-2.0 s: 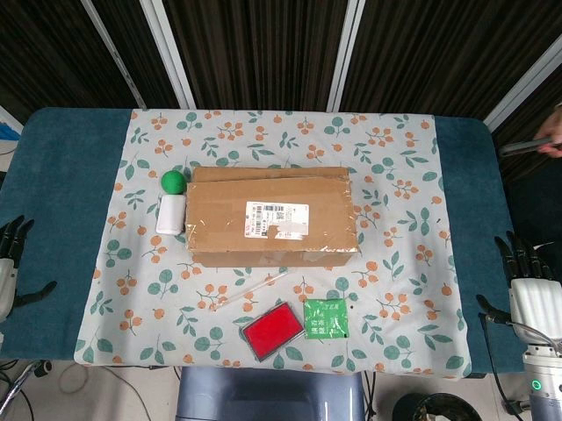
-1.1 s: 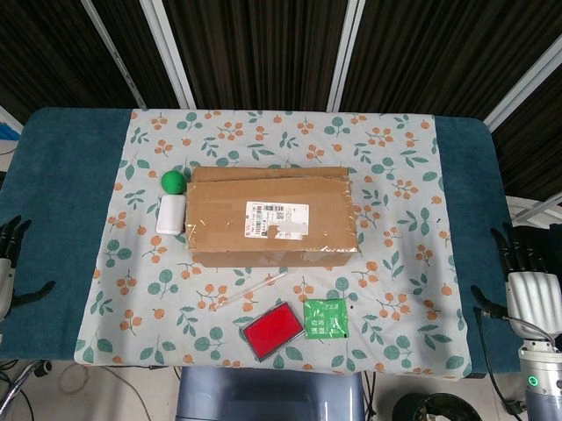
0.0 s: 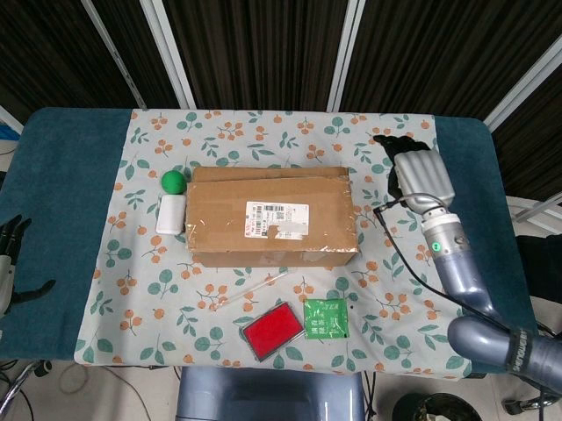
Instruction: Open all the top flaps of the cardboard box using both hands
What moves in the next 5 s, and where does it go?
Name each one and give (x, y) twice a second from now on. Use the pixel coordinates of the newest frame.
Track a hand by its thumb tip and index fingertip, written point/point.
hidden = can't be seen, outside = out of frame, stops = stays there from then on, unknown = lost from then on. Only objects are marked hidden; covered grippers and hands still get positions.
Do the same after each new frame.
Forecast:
cardboard box: (271, 217) (271, 217) (271, 217) (271, 217) (271, 218) (270, 218) (270, 218) (270, 219) (270, 237) (270, 230) (270, 229)
left robot hand: (54, 281)/(31, 219) (53, 278)/(27, 217) (52, 277)/(25, 215) (52, 276)/(24, 215) (52, 276)/(24, 214) (53, 276)/(25, 215) (54, 276)/(26, 215) (54, 276)/(26, 215) (54, 277)/(26, 216) (52, 276)/(26, 215) (63, 270)/(41, 206)
right robot hand: (393, 171)/(373, 138) (352, 168)/(337, 151) (337, 174)/(326, 167) (324, 181)/(313, 174) (309, 187)/(297, 180) (296, 199)/(281, 193) (290, 210)/(274, 208) (286, 226)/(272, 232) (293, 239)/(278, 245) (367, 225)/(356, 187) (459, 248)/(475, 193)

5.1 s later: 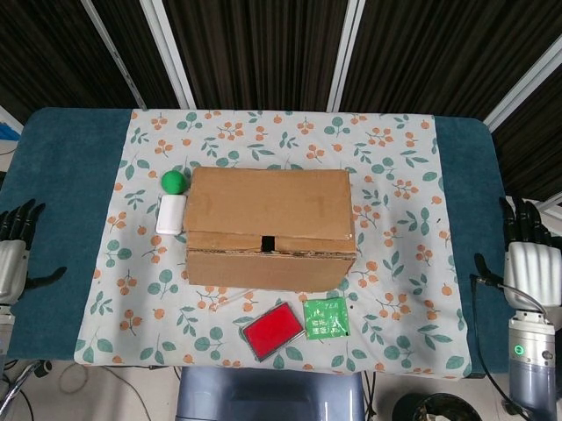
cardboard box: (270, 229) (270, 229) (270, 229) (270, 229) (270, 229) (270, 229) (271, 225) (271, 207) (271, 213) (270, 228) (270, 228)
left robot hand: (66, 268)/(45, 204) (130, 228)/(124, 159) (182, 227)/(190, 159) (200, 233)/(213, 171) (206, 234)/(220, 173) (205, 222)/(219, 163) (205, 181)/(223, 125) (205, 132)/(225, 80) (210, 142)/(233, 92) (226, 178)/(258, 141) (245, 212)/(280, 192)
right robot hand: (478, 254)/(501, 197) (477, 256)/(506, 204) (480, 255)/(512, 204) (481, 254)/(515, 204) (482, 253)/(518, 203) (483, 253)/(520, 203) (484, 252)/(521, 204) stops

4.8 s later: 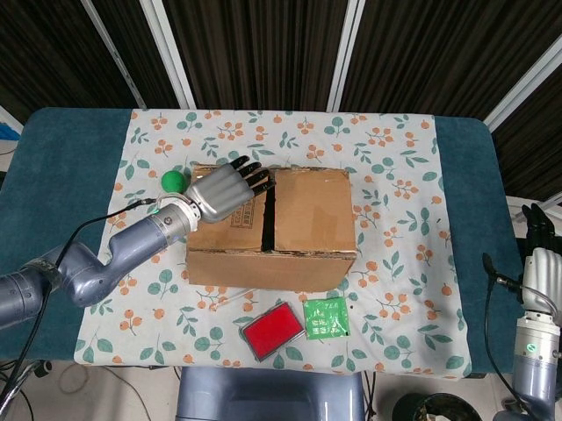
left robot hand: (239, 205)/(274, 182) (253, 221)/(288, 203) (261, 229)/(297, 211) (263, 232)/(294, 217) (265, 234)/(295, 220) (268, 237)/(296, 224) (268, 237)/(296, 225) (259, 233)/(287, 221) (253, 227)/(284, 210) (241, 223)/(272, 203) (216, 221)/(248, 201)

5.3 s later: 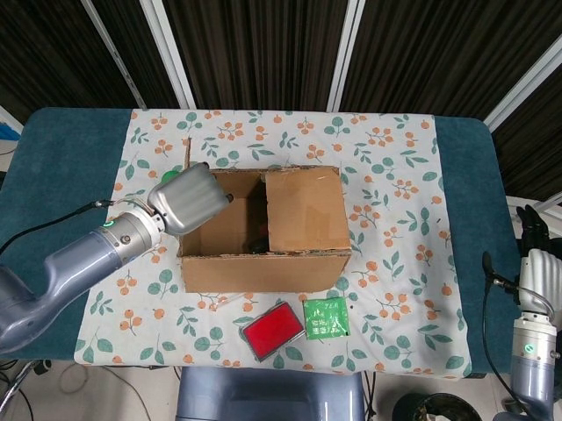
cardboard box: (263, 228) (256, 228) (249, 229) (258, 230) stops
left robot hand: (198, 219)/(232, 197) (156, 227)/(189, 202) (117, 240)/(147, 213) (102, 239)/(127, 191) (67, 257)/(54, 197) (56, 263)/(31, 204) (54, 265)/(24, 207) stops
right robot hand: (486, 252)/(518, 207) (485, 253)/(517, 207) (483, 253)/(515, 209) (481, 255)/(510, 209) (466, 247)/(493, 190) (382, 233)/(386, 189) (283, 219)/(258, 194) (249, 228)/(223, 212) (248, 224)/(227, 209) (248, 188)/(237, 207) (266, 186)/(249, 200)

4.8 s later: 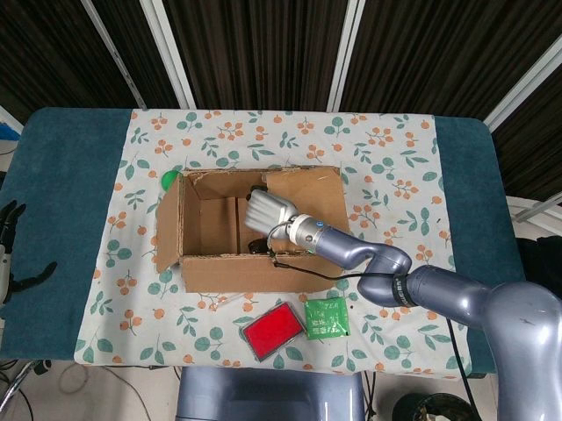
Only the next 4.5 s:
cardboard box: (258, 230) (258, 230) (258, 229) (259, 227) (267, 219) (272, 214) stops
small Pepsi bottle: (278, 244) (278, 244) (278, 244) (278, 244) (285, 234) (286, 226) (284, 222) stops
small pink can: hidden (274, 228) (274, 228) (274, 228) (280, 218) (282, 211) (281, 206) stops
right robot hand: (265, 188)/(249, 202) (267, 182)/(249, 196) (266, 170)/(246, 187) (282, 152)/(262, 169) (324, 129)/(301, 146) (358, 119)/(334, 135) (385, 119)/(360, 136) (407, 129)/(380, 149) (439, 182)/(426, 157) (463, 236)/(462, 180)

